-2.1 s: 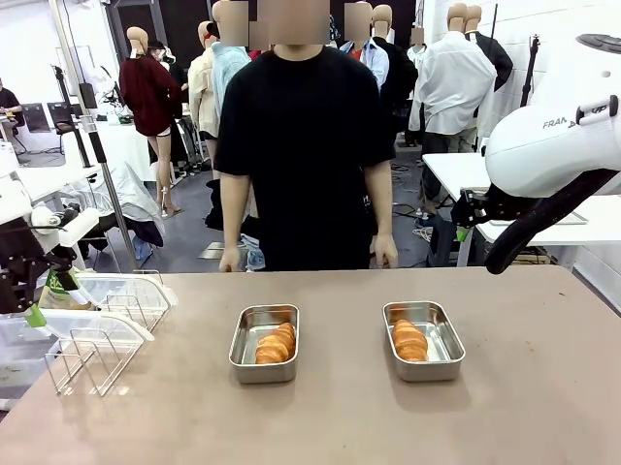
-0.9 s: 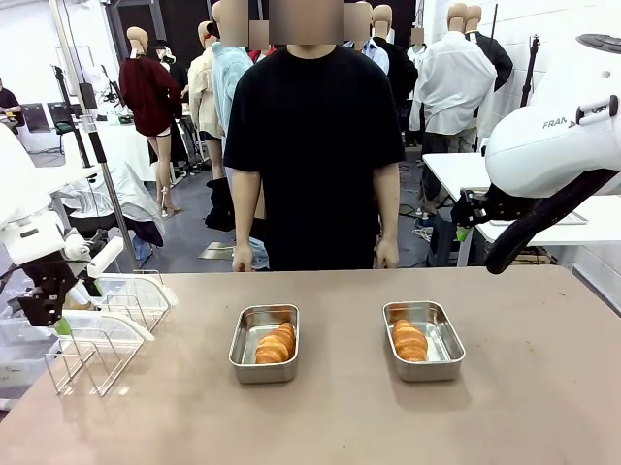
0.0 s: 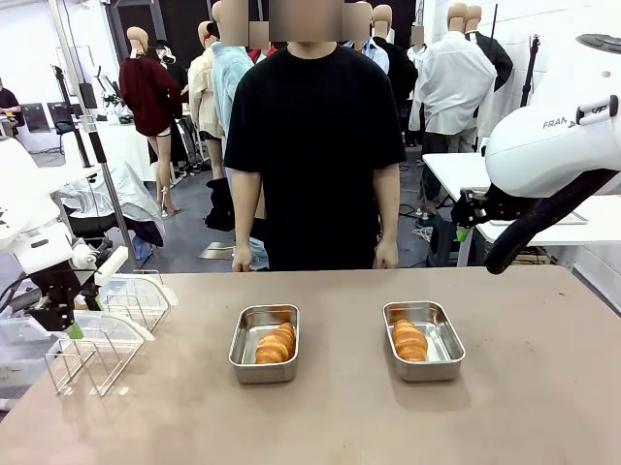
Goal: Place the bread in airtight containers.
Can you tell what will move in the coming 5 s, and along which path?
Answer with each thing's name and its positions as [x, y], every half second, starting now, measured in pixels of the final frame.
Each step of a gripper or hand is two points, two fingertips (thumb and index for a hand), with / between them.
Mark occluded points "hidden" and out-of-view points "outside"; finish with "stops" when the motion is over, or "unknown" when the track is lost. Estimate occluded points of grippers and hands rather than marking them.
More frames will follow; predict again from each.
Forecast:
clear plastic lid: [89, 331] [91, 327] [91, 326] [108, 305] [130, 279] [151, 253] [209, 228] [276, 203] [290, 198] stops
robot's left gripper: [76, 337]/[97, 313] [85, 330]/[93, 321] [89, 326]/[91, 323] [76, 312]/[78, 309] [47, 286]/[50, 283] [115, 256]/[117, 252] [215, 193]/[217, 190] [268, 189]/[269, 186] [273, 186]/[275, 183] [278, 196]/[279, 193] [278, 195]/[279, 193]

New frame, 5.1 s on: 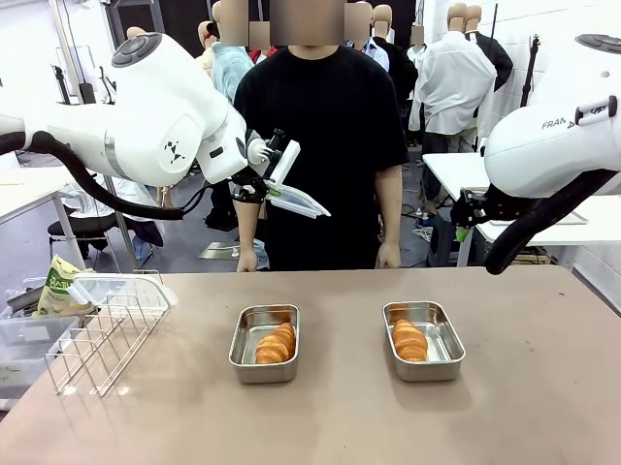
hand on the left: [252, 273]/[245, 278] [252, 273]/[245, 278] [252, 273]/[245, 278] [262, 268]/[255, 275] [256, 219]/[252, 232] [252, 185]/[250, 200] [256, 181]/[254, 195] [255, 181]/[253, 195] [257, 181]/[256, 195] [259, 181]/[260, 196] [262, 181]/[264, 197]
hand on the right: [381, 267]/[389, 272] [381, 267]/[389, 272] [380, 267]/[389, 272] [377, 264]/[385, 269] [344, 218]/[349, 243] [321, 195]/[323, 220] [318, 200]/[320, 214] [318, 199]/[320, 214] [319, 200]/[319, 214] [320, 200]/[320, 214] [324, 200]/[324, 215]
robot's left gripper: [278, 195]/[279, 193] [278, 195]/[279, 193] [278, 195]/[279, 193] [278, 195]/[279, 193] [278, 195]/[279, 193] [278, 194]/[279, 192] [278, 194]/[279, 191] [277, 194]/[279, 191] [277, 194]/[279, 191] [275, 199]/[283, 186] [270, 206]/[287, 175]

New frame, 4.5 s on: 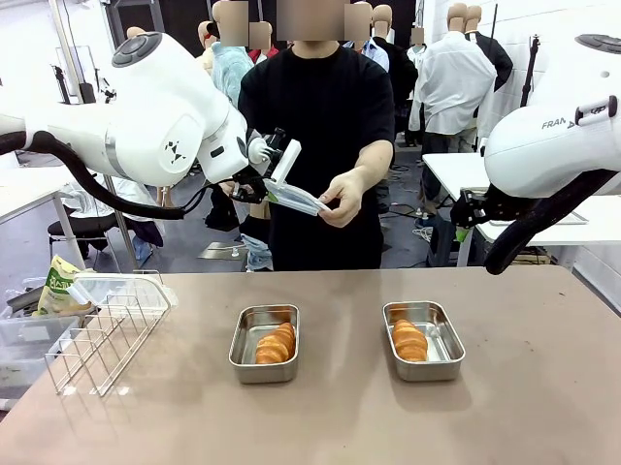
clear plastic lid: [295, 197] [296, 197] [297, 198] [297, 198] [297, 198] [297, 198] [297, 198] [303, 200] [333, 211] [408, 289] [421, 326]
hand on the left: [259, 181]/[260, 196] [262, 181]/[264, 197] [264, 180]/[266, 198] [264, 180]/[266, 198] [264, 180]/[266, 198] [264, 180]/[266, 198] [264, 180]/[266, 198] [270, 184]/[271, 201] [301, 201]/[299, 219] [375, 279]/[360, 291] [385, 311]/[372, 325]
hand on the right: [320, 200]/[320, 214] [324, 200]/[324, 215] [326, 200]/[326, 215] [325, 200]/[325, 215] [325, 200]/[325, 215] [324, 200]/[325, 215] [323, 200]/[324, 215] [331, 201]/[331, 216] [369, 207]/[366, 222] [429, 277]/[452, 286] [443, 311]/[468, 323]
robot's left gripper: [275, 199]/[283, 186] [270, 206]/[287, 175] [267, 208]/[288, 171] [267, 209]/[288, 171] [267, 209]/[288, 171] [267, 209]/[288, 171] [267, 209]/[288, 171] [267, 209]/[288, 171] [267, 209]/[288, 171] [267, 209]/[288, 171] [260, 211]/[281, 174]

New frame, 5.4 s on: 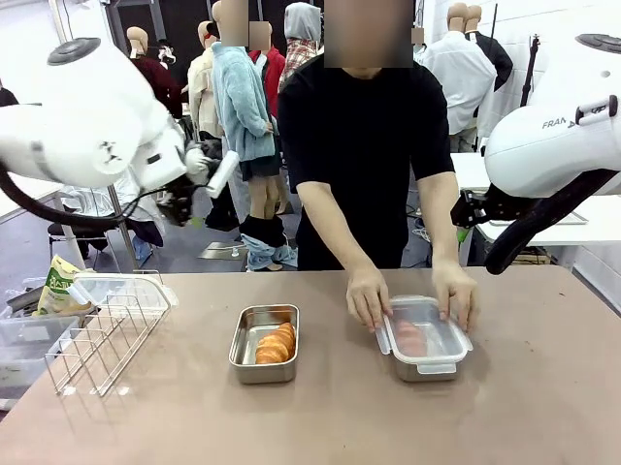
hand on the left: [390, 313]/[379, 327] [389, 312]/[379, 334] [398, 274]/[409, 294] [367, 266]/[378, 282] [319, 245]/[326, 260] [230, 270]/[223, 274] [236, 271]/[229, 276] [245, 271]/[238, 276] [250, 271]/[244, 276] stops
hand on the right: [443, 317]/[463, 327] [444, 318]/[460, 327] [413, 348]/[431, 374] [411, 310]/[430, 329] [411, 243]/[428, 252] [367, 255]/[372, 258] [367, 264]/[376, 268] [372, 266]/[381, 271] stops
robot's left gripper: [188, 228]/[210, 192] [115, 264]/[142, 233] [91, 289]/[120, 259] [85, 285]/[111, 254] [84, 289]/[111, 258] [84, 289]/[111, 258] [84, 289]/[111, 258] [86, 291]/[113, 260] [103, 295]/[126, 265] [114, 298]/[131, 275] [120, 296]/[127, 286]

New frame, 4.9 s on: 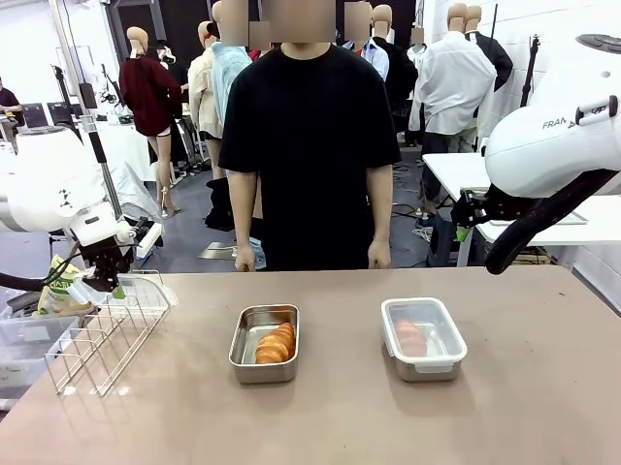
clear plastic lid: [122, 293] [121, 290] [118, 281] [109, 259] [163, 224] [246, 175] [259, 177] [270, 178] stops
hand on the left: [252, 271]/[245, 276] [252, 271]/[245, 276] [252, 271]/[245, 276] [252, 271]/[245, 276] [252, 271]/[245, 276] [252, 271]/[245, 276] [248, 241]/[251, 249] [245, 214]/[255, 224] [244, 197]/[251, 208] [242, 180]/[246, 193] [240, 167]/[242, 180]
hand on the right: [371, 267]/[380, 272] [373, 267]/[381, 272] [373, 267]/[382, 272] [374, 267]/[383, 272] [375, 267]/[383, 272] [375, 267]/[383, 272] [368, 252]/[371, 259] [359, 237]/[358, 245] [338, 218]/[336, 228] [318, 199]/[314, 211] [302, 184]/[296, 196]
robot's left gripper: [119, 298]/[128, 285] [123, 290]/[125, 288] [118, 279]/[120, 277] [108, 255]/[110, 252] [168, 218]/[170, 216] [235, 172]/[237, 169] [262, 175]/[264, 172] stops

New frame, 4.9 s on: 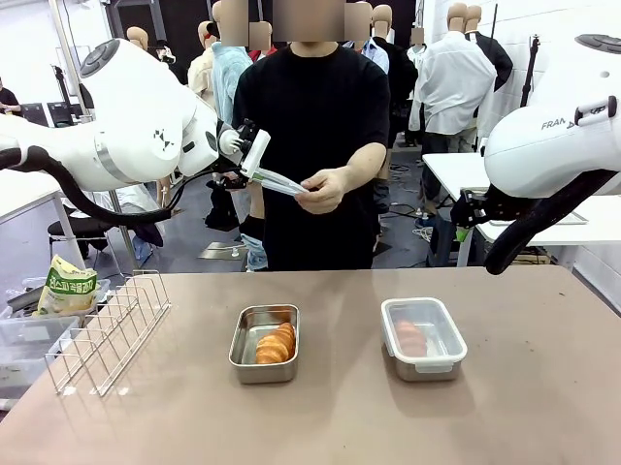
hand on the left: [241, 167]/[243, 180] [240, 167]/[241, 179] [238, 167]/[239, 179] [239, 167]/[240, 179] [244, 167]/[248, 181] [248, 168]/[255, 183] stops
robot's left gripper: [261, 178]/[263, 175] [261, 177]/[262, 174] [261, 177]/[263, 174] [261, 178]/[262, 175] [261, 179]/[264, 173] [255, 188]/[268, 163] [249, 193]/[268, 155] stops

